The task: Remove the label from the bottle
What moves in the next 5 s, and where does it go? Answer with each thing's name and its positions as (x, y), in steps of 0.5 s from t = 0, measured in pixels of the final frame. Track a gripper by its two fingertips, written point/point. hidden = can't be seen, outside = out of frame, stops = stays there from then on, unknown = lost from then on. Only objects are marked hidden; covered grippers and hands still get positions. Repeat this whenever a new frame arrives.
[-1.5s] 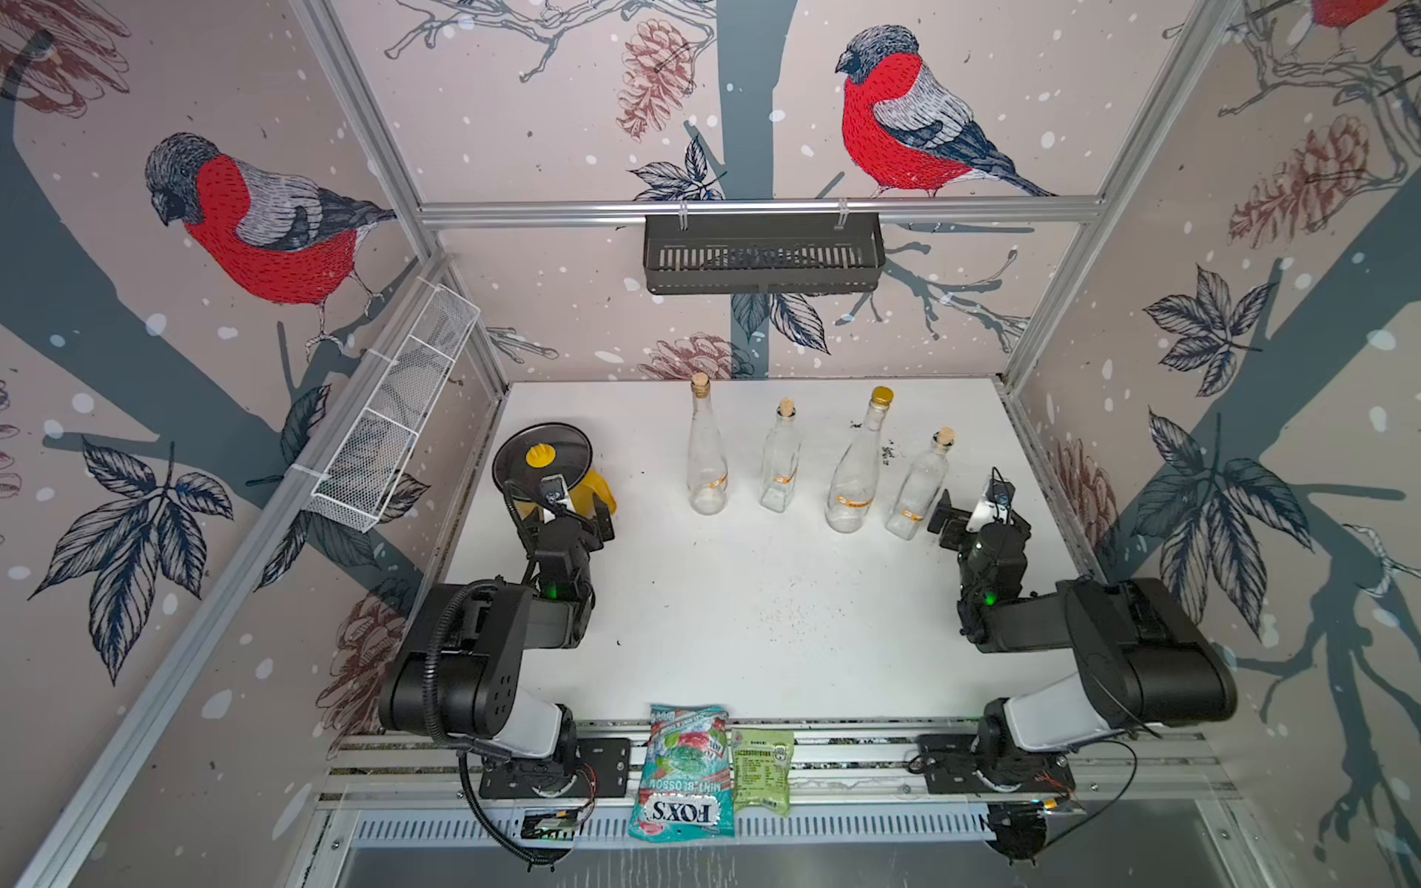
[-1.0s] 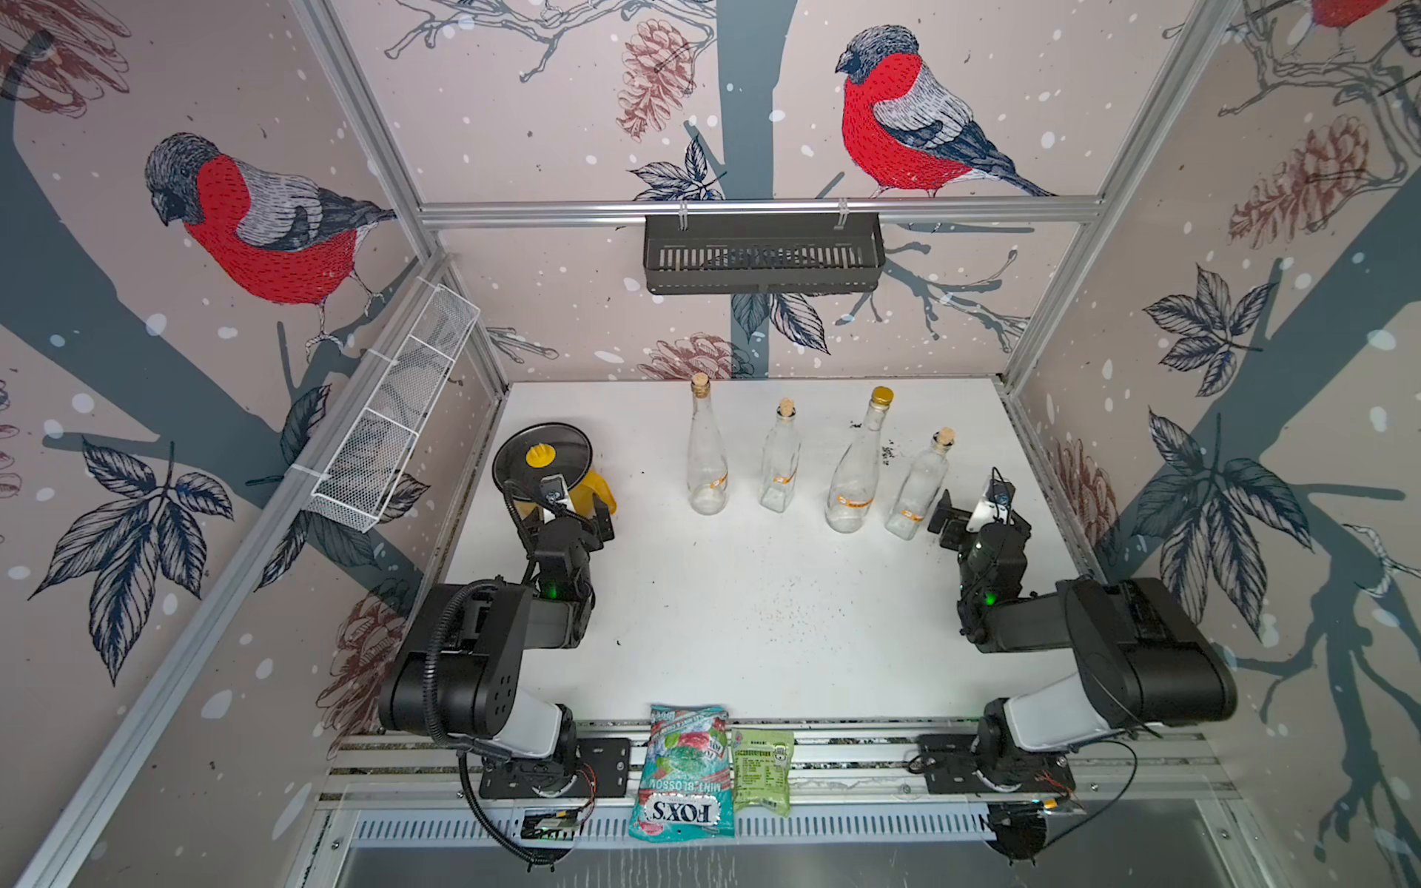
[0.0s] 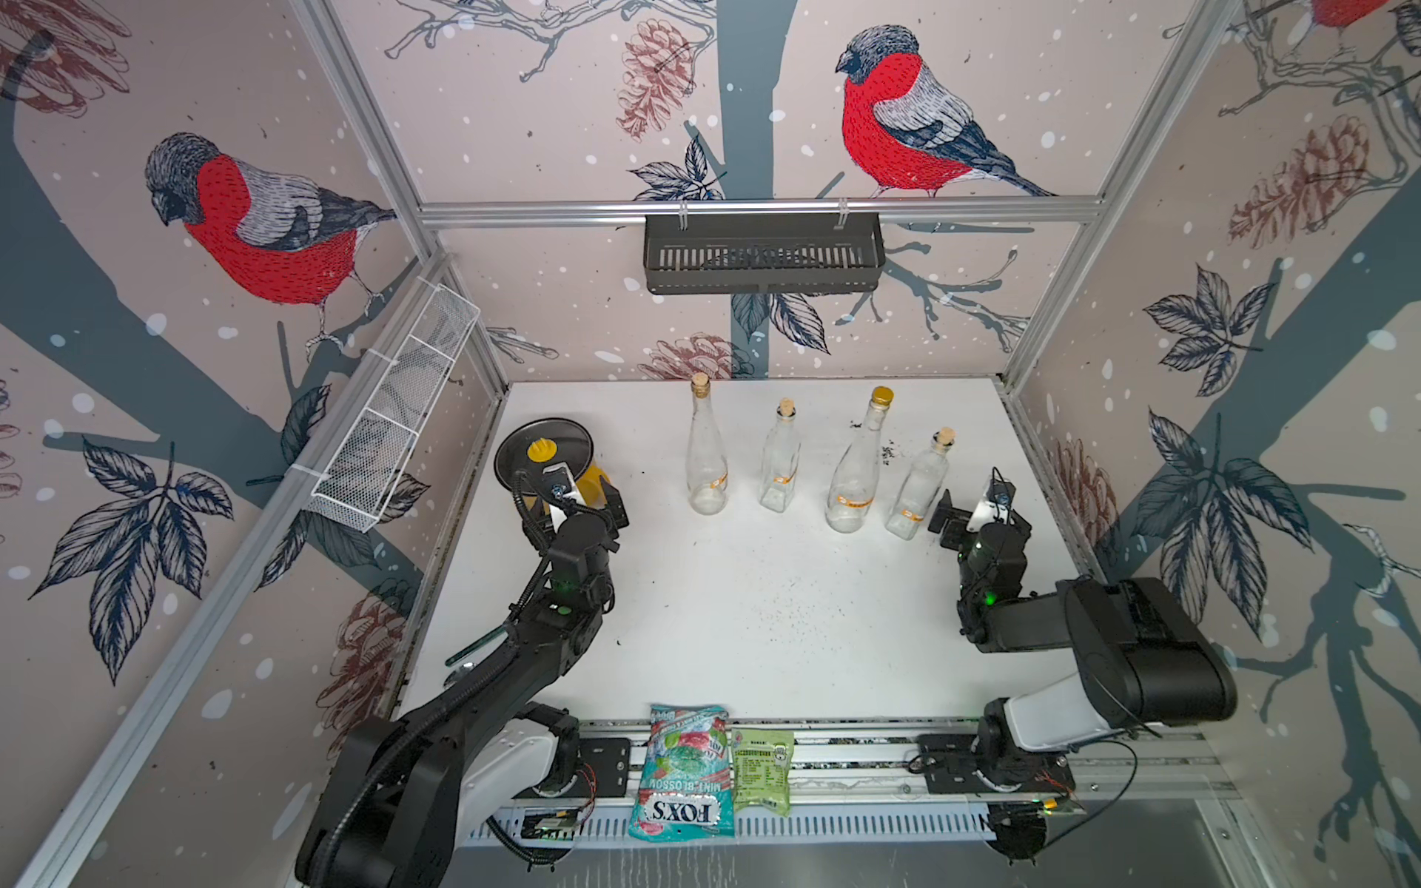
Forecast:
small corked glass bottle: (917, 488) (917, 488) (917, 488) (917, 488) (917, 488) (917, 488) (913, 488) (912, 500) (888, 515) (853, 532) (818, 548)
small orange label: (910, 517) (910, 517) (910, 517) (910, 517) (910, 517) (910, 517) (903, 519) (903, 531) (880, 543) (850, 557) (820, 571)
robot's left gripper: (542, 498)/(600, 479) (563, 524)/(621, 504) (602, 523)/(659, 516) (645, 509)/(699, 515) (658, 501)/(711, 515) (657, 500)/(711, 515) (659, 499)/(712, 515) (677, 496)/(728, 520) (711, 505)/(756, 546) stops
robot's right gripper: (946, 493)/(1003, 507) (946, 488)/(1004, 502) (984, 453)/(1047, 477) (933, 445)/(993, 447) (910, 435)/(967, 431) (915, 437)/(952, 433) (917, 436)/(935, 433) (929, 438)/(948, 434) (871, 480)/(886, 468) (781, 529)/(788, 512) (770, 520)/(778, 497)

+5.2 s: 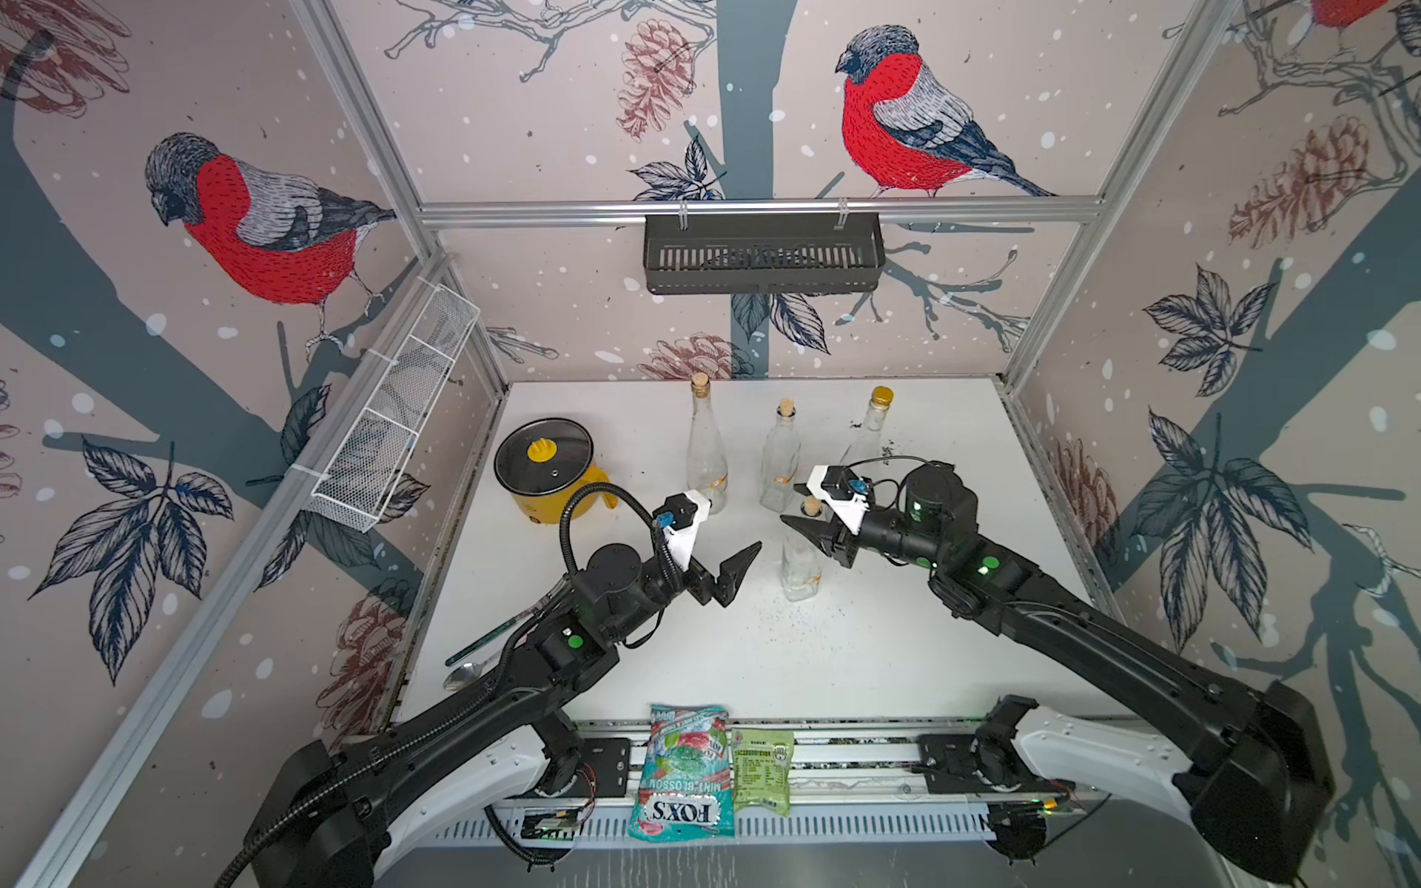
small corked glass bottle: (804, 555) (805, 555) (806, 555) (802, 552) (795, 546) (735, 559) (722, 561) (721, 558) (716, 554) (719, 560) (723, 564)
small orange label: (808, 577) (809, 577) (810, 577) (808, 575) (804, 571) (748, 577) (735, 579) (734, 576) (730, 573) (733, 580) (736, 584)
robot's left gripper: (712, 503)/(759, 543) (743, 490)/(786, 536) (783, 483)/(817, 529) (819, 483)/(836, 514) (814, 489)/(823, 506) (740, 496)/(755, 508) (722, 499)/(738, 510) (724, 495)/(740, 506) (717, 489)/(733, 498) (723, 503)/(738, 514) (731, 506)/(745, 518)
robot's right gripper: (781, 516)/(793, 489) (793, 523)/(814, 474) (865, 480)/(908, 436) (879, 501)/(923, 463) (868, 512)/(909, 470) (798, 553)/(828, 500) (778, 579)/(802, 526) (777, 591)/(801, 541) (745, 602)/(770, 554) (734, 605)/(759, 561) (733, 591)/(756, 559)

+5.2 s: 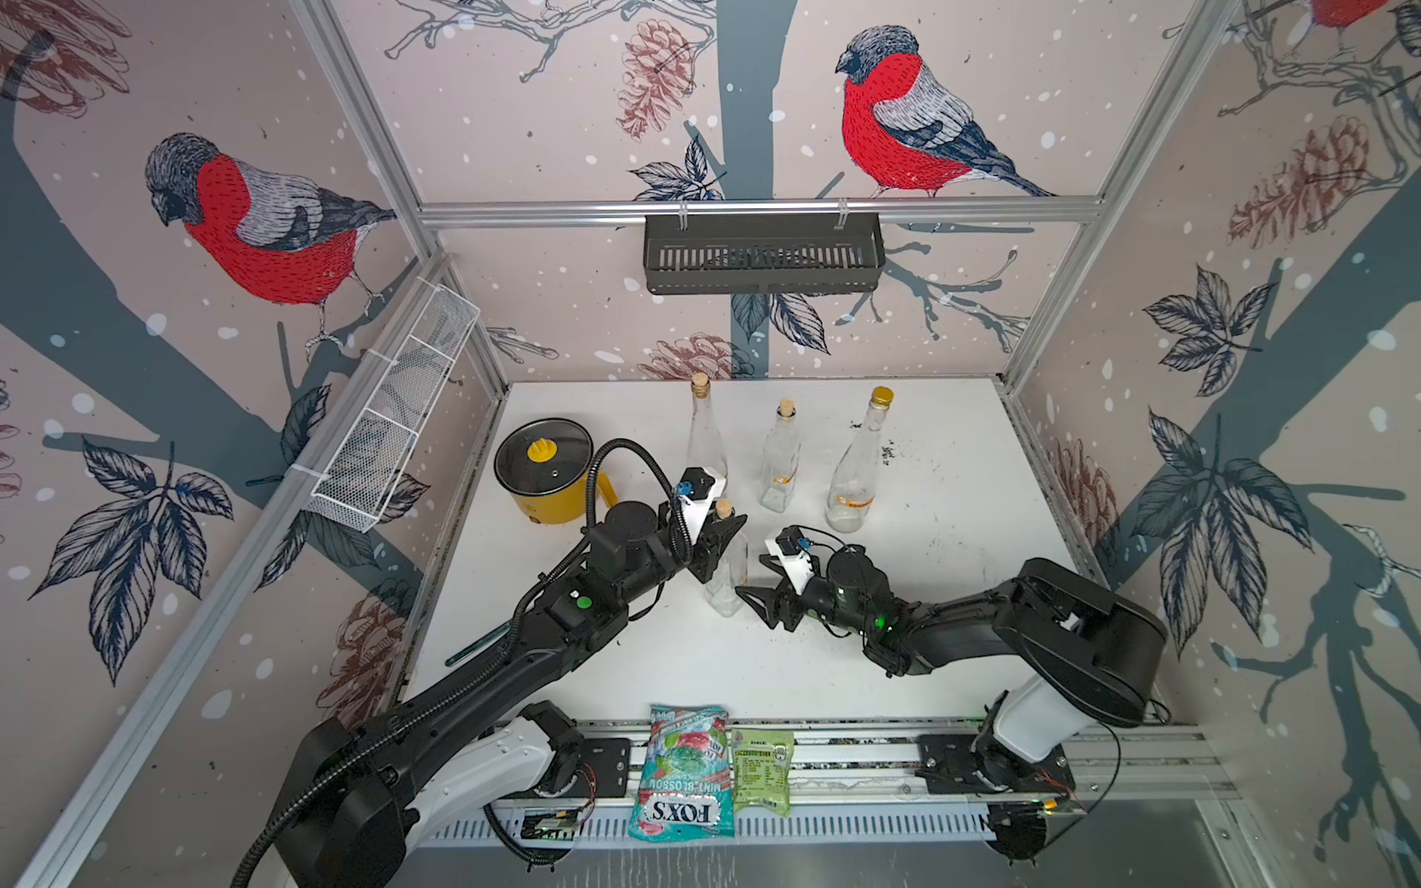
robot's right gripper: (736, 588)/(759, 559) (749, 586)/(772, 559) (745, 601)/(767, 568) (733, 593)/(755, 563) (740, 586)/(753, 569) (739, 585)/(746, 576) (738, 584)/(739, 583) (748, 583)/(748, 581) (760, 577)/(761, 576) (759, 607)/(770, 588) (744, 599)/(757, 581)

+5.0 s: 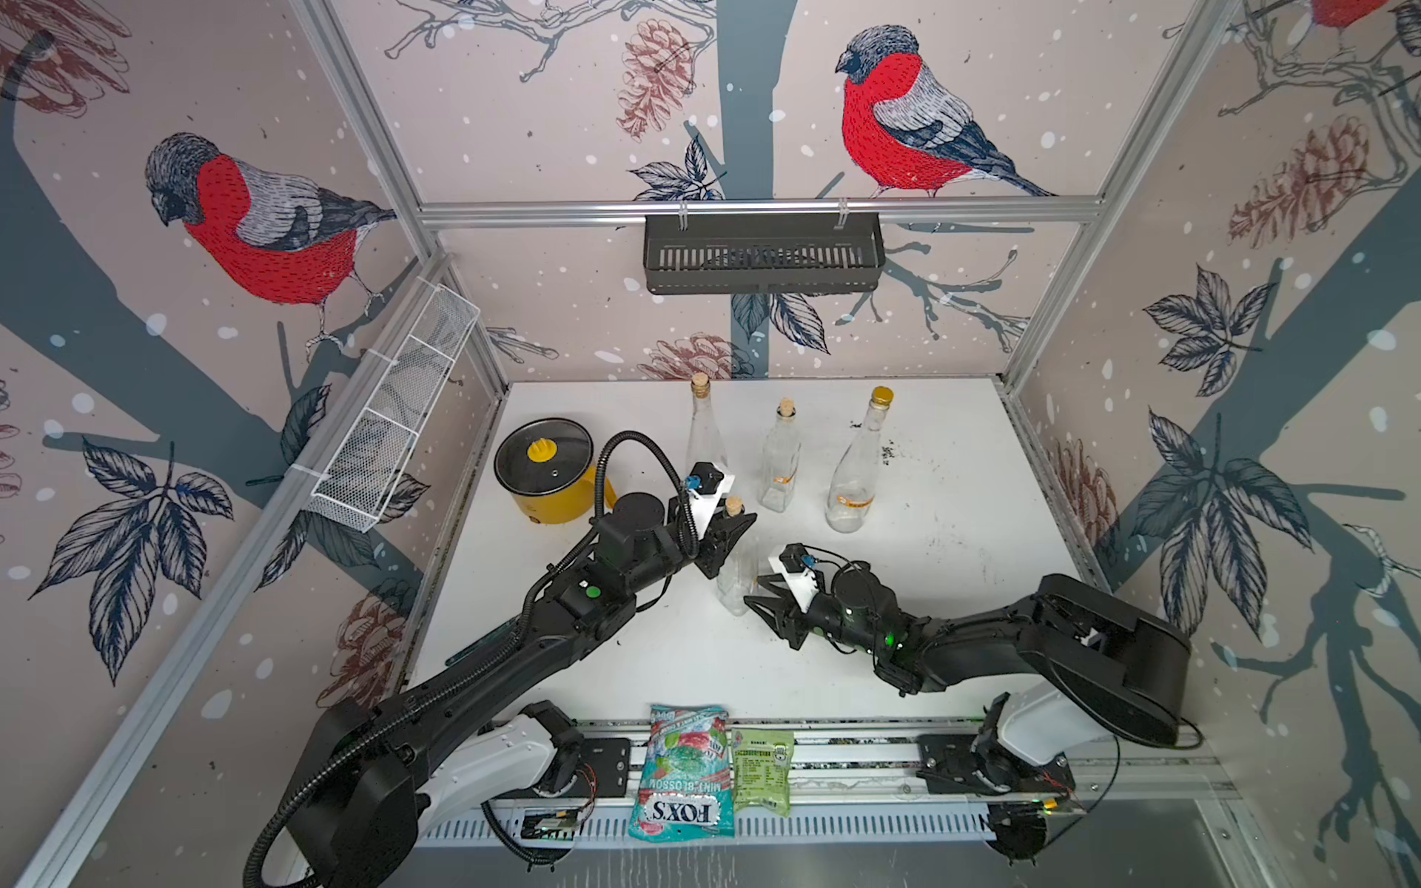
robot's right gripper: (744, 599)/(757, 581) (751, 587)/(752, 585) (762, 585)/(763, 584) (772, 582)/(773, 581) (765, 606)/(779, 586) (757, 598)/(766, 585) (763, 593)/(764, 591) (772, 601)/(774, 597) (755, 612)/(763, 598) (757, 601)/(757, 600) (768, 599)/(770, 598)

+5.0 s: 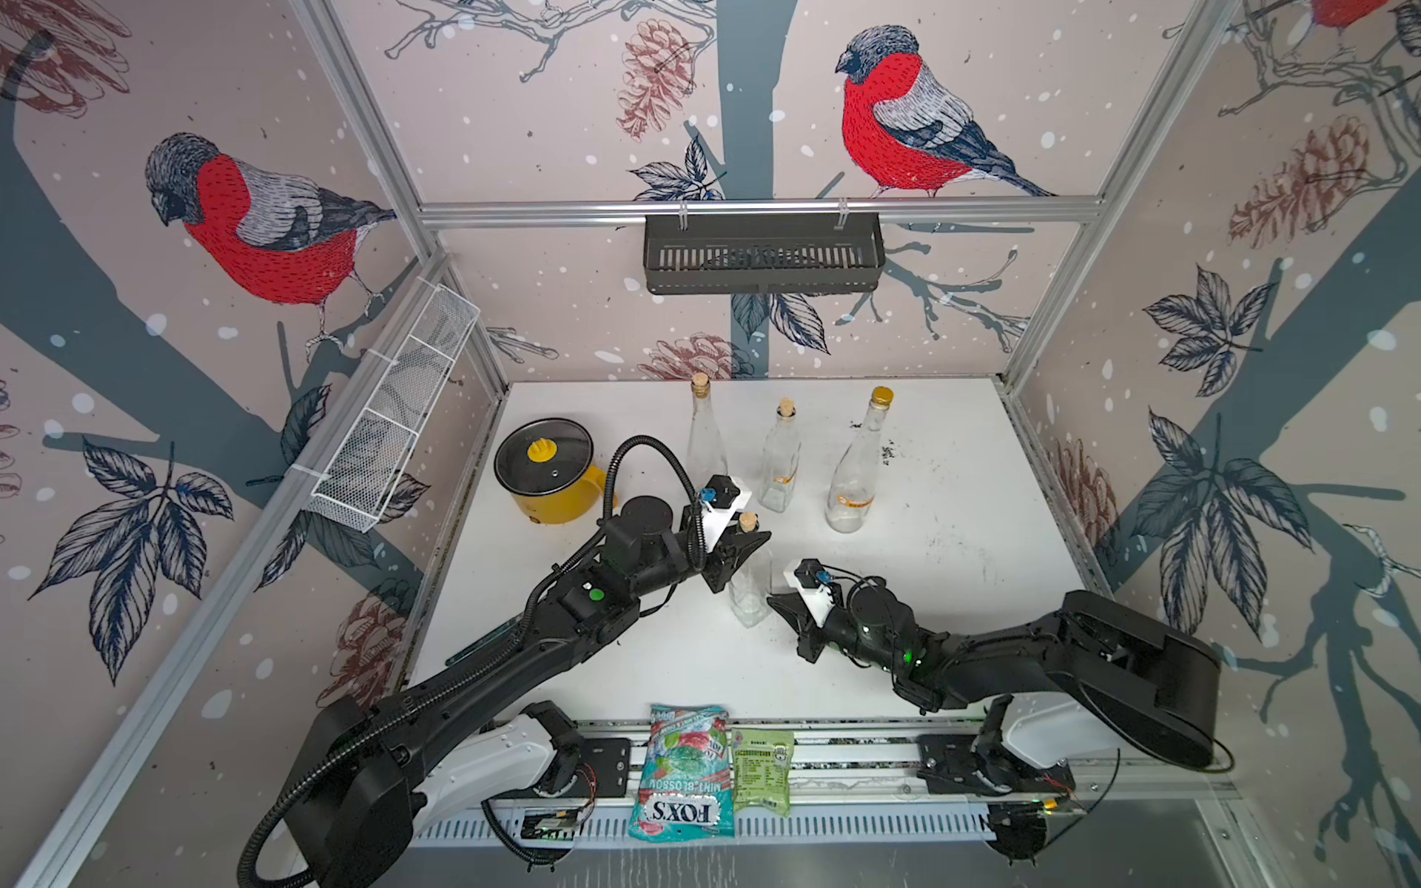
small corked glass bottle: (748, 575) (753, 579) (759, 588) (763, 599) (766, 607) (768, 616) (770, 622) (768, 624) (750, 593) (733, 580) (716, 568)
small orange label: (766, 597) (773, 595) (781, 595) (787, 594) (791, 592) (793, 591) (794, 589) (800, 580) (828, 555) (894, 570) (960, 586)
robot's left gripper: (757, 519)/(768, 534) (764, 525)/(775, 541) (771, 535)/(781, 553) (778, 548)/(786, 567) (783, 557)/(789, 577) (786, 564)/(792, 585) (789, 571)/(794, 592) (790, 577)/(795, 598) (759, 534)/(770, 552) (726, 509)/(741, 523) (708, 509)/(724, 522)
robot's right gripper: (768, 599)/(769, 598) (779, 596)/(780, 595) (787, 596)/(788, 595) (790, 596)/(791, 595) (795, 592)/(796, 591) (796, 593)/(797, 591) (796, 590)/(797, 589) (800, 585)/(801, 584) (826, 547)/(827, 547) (919, 544)/(920, 545) (985, 579)/(986, 580)

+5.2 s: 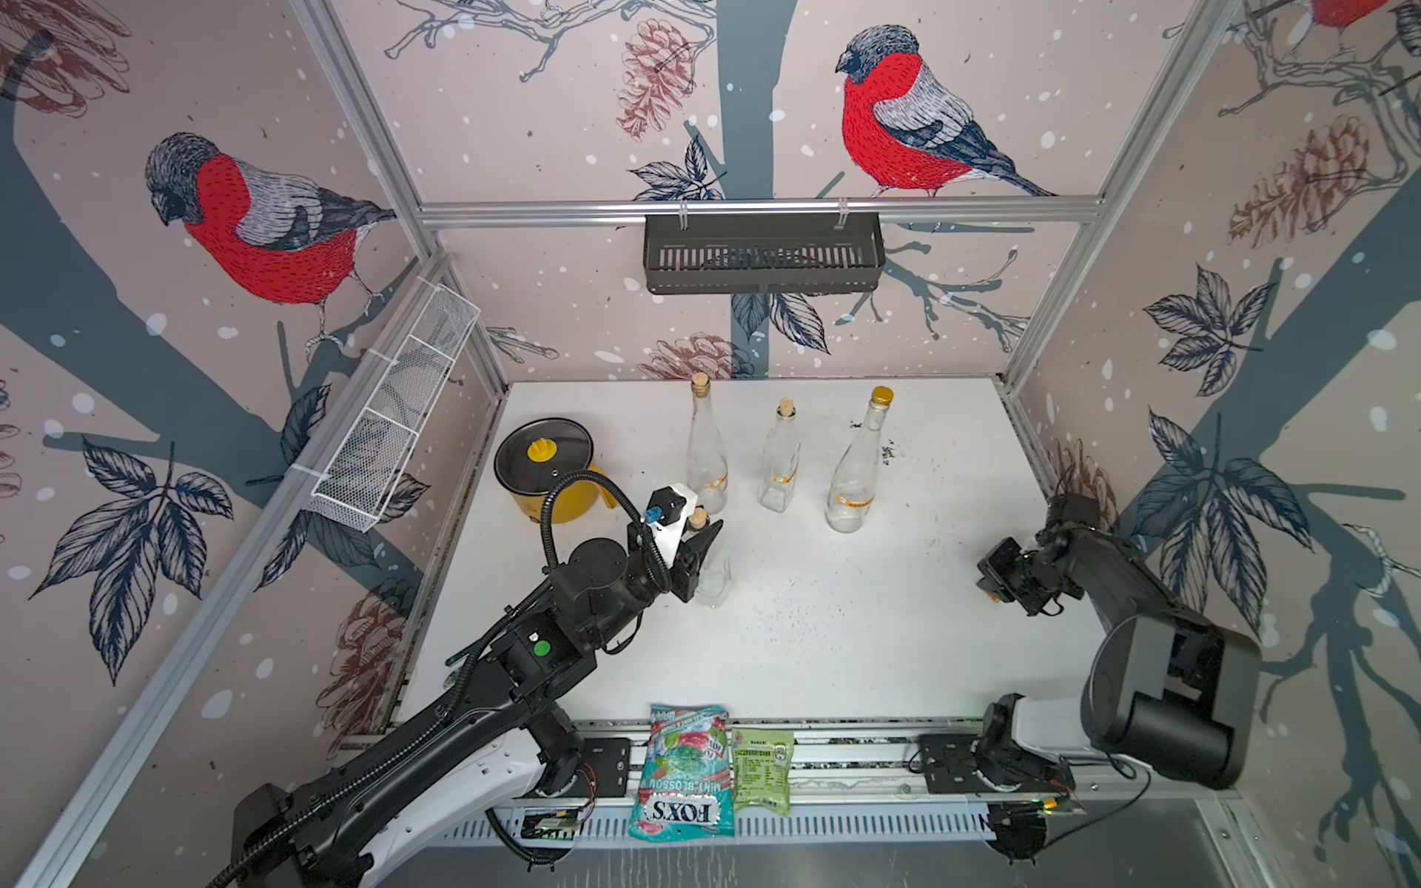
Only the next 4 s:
small corked glass bottle: (708, 562) (706, 557) (706, 557) (711, 554) (722, 560) (737, 573) (730, 567) (702, 553) (677, 553)
robot's left gripper: (704, 509)/(721, 521) (703, 504)/(719, 515) (702, 502)/(719, 513) (707, 499)/(723, 511) (714, 499)/(730, 512) (744, 516)/(756, 533) (743, 516)/(756, 533) (700, 490)/(717, 503) (670, 501)/(688, 514)
robot's right gripper: (978, 583)/(979, 584) (972, 569)/(978, 576) (963, 545)/(987, 571) (929, 494)/(979, 520) (909, 469)/(960, 469) (867, 433)/(916, 415) (858, 400)/(905, 383) (830, 376)/(885, 345) (708, 403)/(749, 359)

